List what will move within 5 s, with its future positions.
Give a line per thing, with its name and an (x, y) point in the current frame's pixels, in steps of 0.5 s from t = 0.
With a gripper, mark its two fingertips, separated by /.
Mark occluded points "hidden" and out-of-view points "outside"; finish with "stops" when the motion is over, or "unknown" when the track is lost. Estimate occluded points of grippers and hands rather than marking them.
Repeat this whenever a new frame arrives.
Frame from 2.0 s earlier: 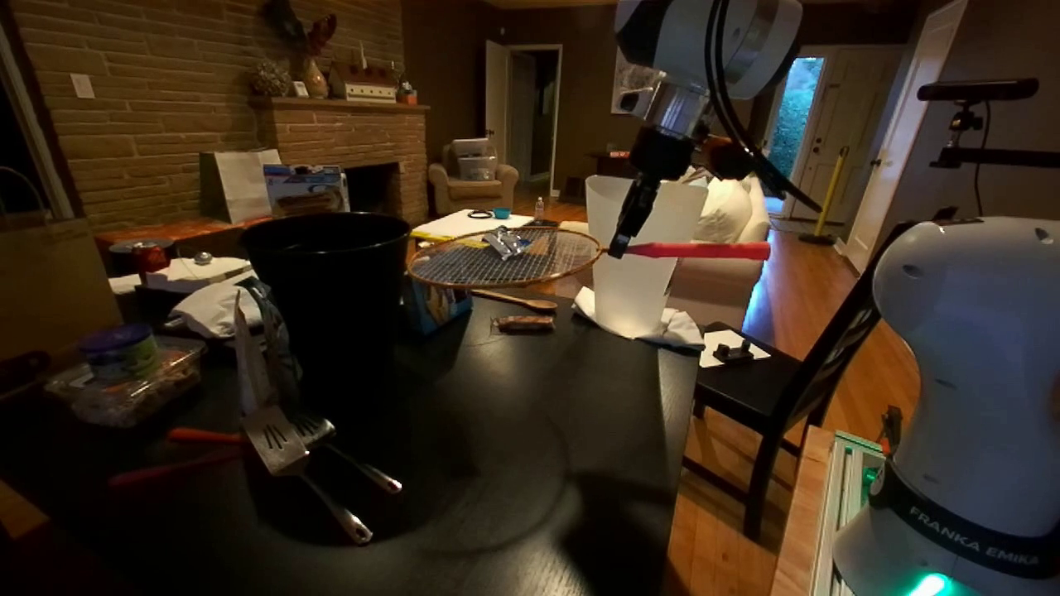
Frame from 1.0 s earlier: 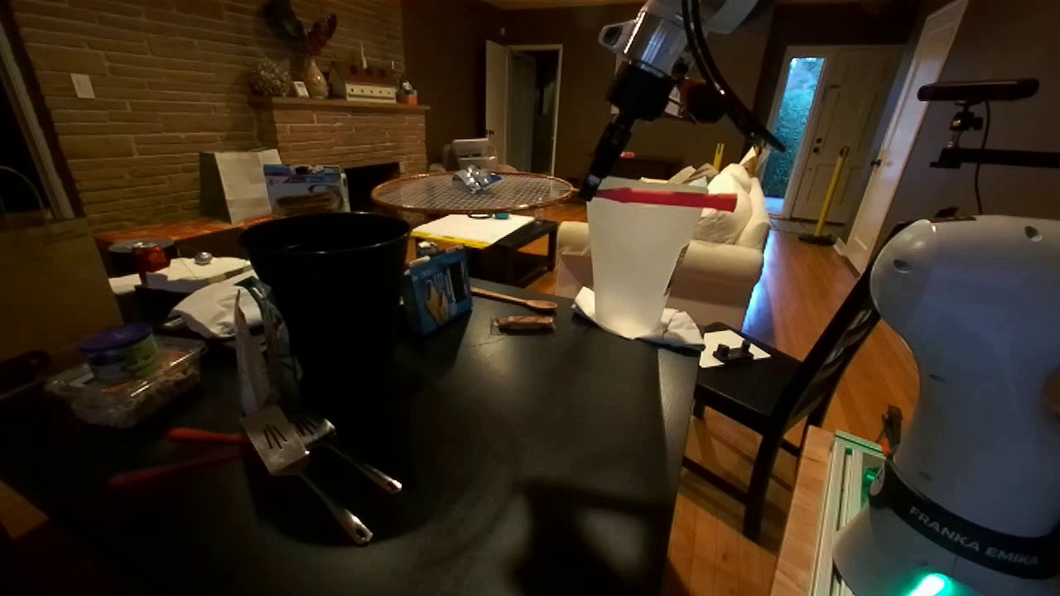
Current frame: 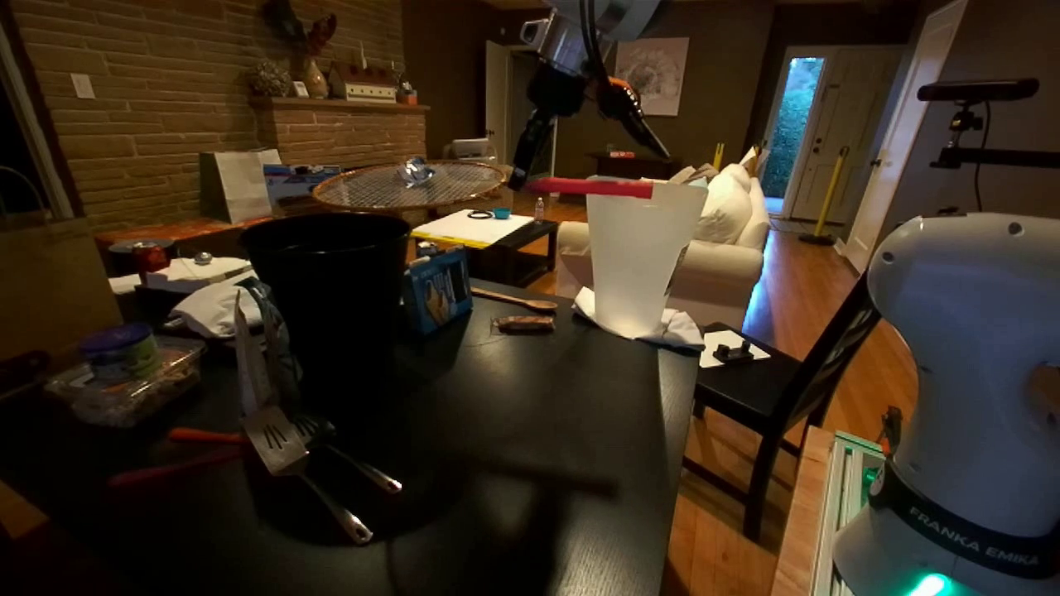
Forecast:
orange badminton racket with red handle: (464, 185) (436, 179) (421, 182) (413, 181) (414, 182) (409, 177) (411, 172) (427, 169) (461, 176) (514, 209) (550, 244)
crumpled silver wrapper: (416, 172) (390, 163) (373, 170) (354, 180) (351, 189) hidden hidden hidden hidden hidden hidden
gripper: (519, 186)/(517, 188) (487, 179)/(485, 181) (469, 180)/(466, 184) (460, 177)/(458, 181) (459, 176)/(457, 180) (453, 174)/(451, 179) (454, 172)/(452, 176) (469, 167)/(466, 170) (505, 175)/(503, 178) (554, 200)/(552, 202) (607, 239)/(606, 241)

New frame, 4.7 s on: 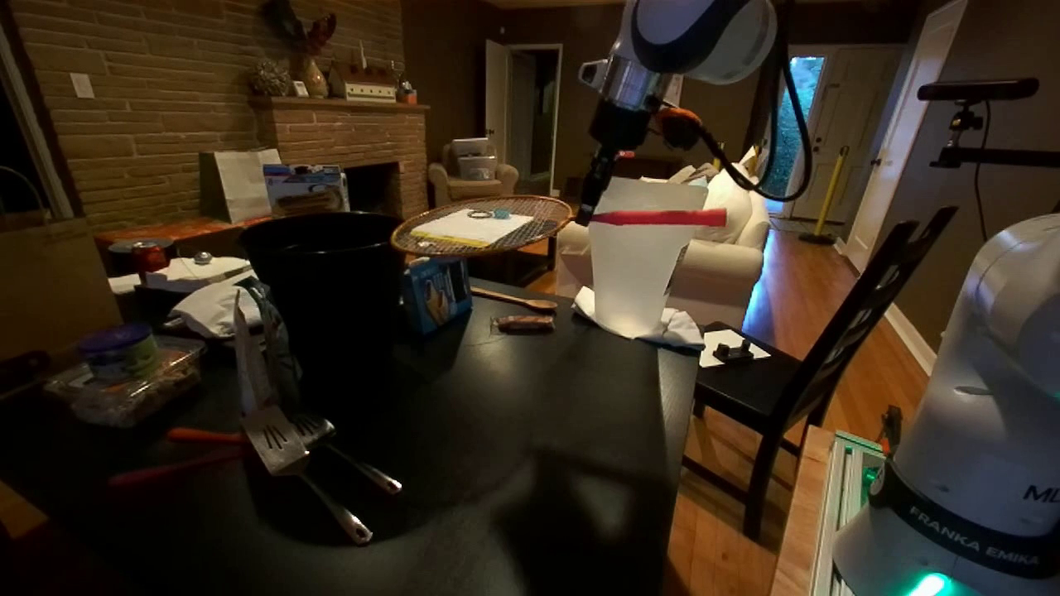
orange badminton racket with red handle: (538, 223) (561, 261) (583, 299) (598, 332) (598, 356) (599, 371) (600, 385) (601, 398) (602, 404) (602, 410) (603, 416)
gripper: (583, 220)/(581, 223) (618, 250)/(617, 253) (634, 281)/(634, 284) (636, 320)/(636, 323) (634, 344)/(634, 348) (637, 362)/(637, 366) (640, 380)/(640, 384) (641, 396)/(640, 400) (645, 407)/(645, 411) (647, 412)/(646, 417) (647, 405)/(644, 425)

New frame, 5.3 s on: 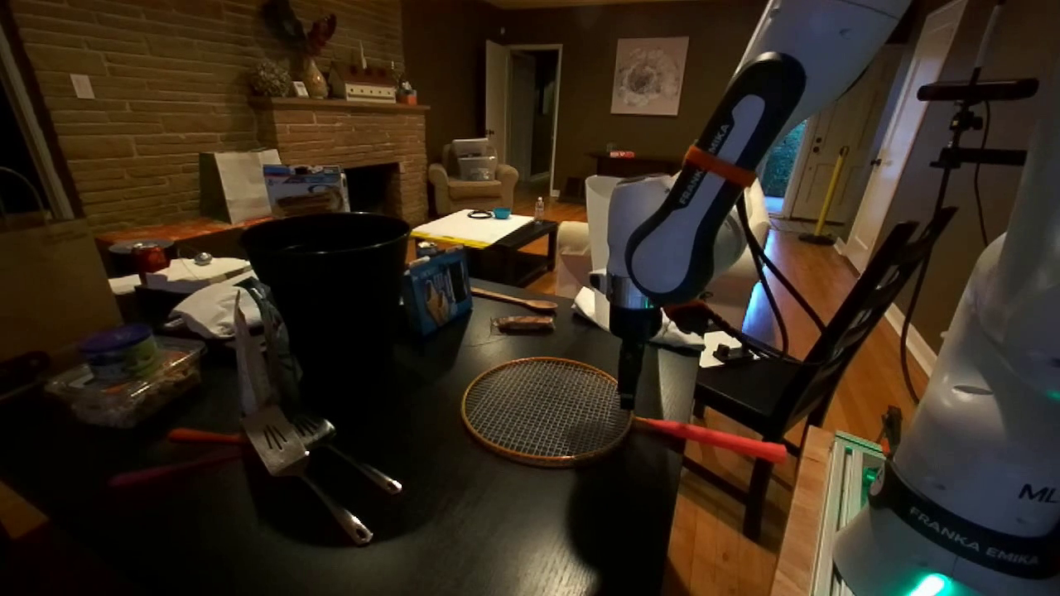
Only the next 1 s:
gripper: (633, 378)/(628, 406) (617, 311)/(611, 338) (617, 282)/(611, 308)

